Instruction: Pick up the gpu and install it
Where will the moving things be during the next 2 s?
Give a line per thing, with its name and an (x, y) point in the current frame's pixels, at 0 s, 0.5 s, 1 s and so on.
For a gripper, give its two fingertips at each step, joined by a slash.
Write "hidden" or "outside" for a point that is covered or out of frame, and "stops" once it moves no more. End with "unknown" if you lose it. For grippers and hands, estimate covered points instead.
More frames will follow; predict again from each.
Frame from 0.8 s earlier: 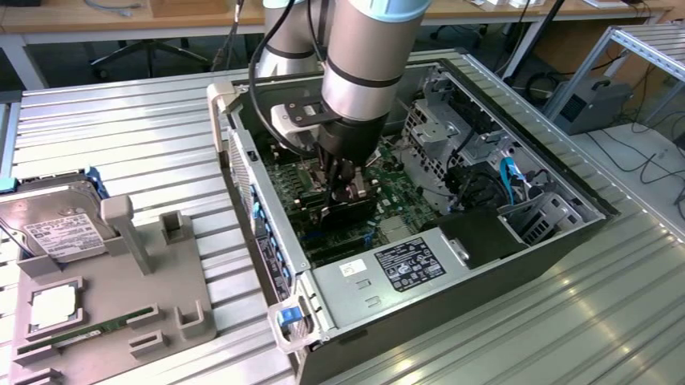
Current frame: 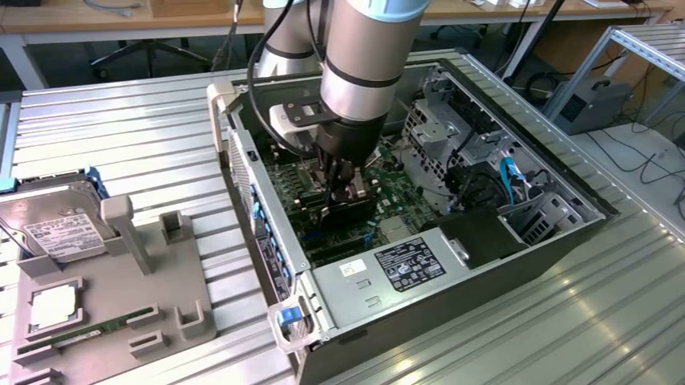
gripper: (330, 199)/(330, 199) (332, 192)/(332, 193) (334, 184)/(334, 184) (336, 176)/(336, 176) (336, 175)/(336, 175)

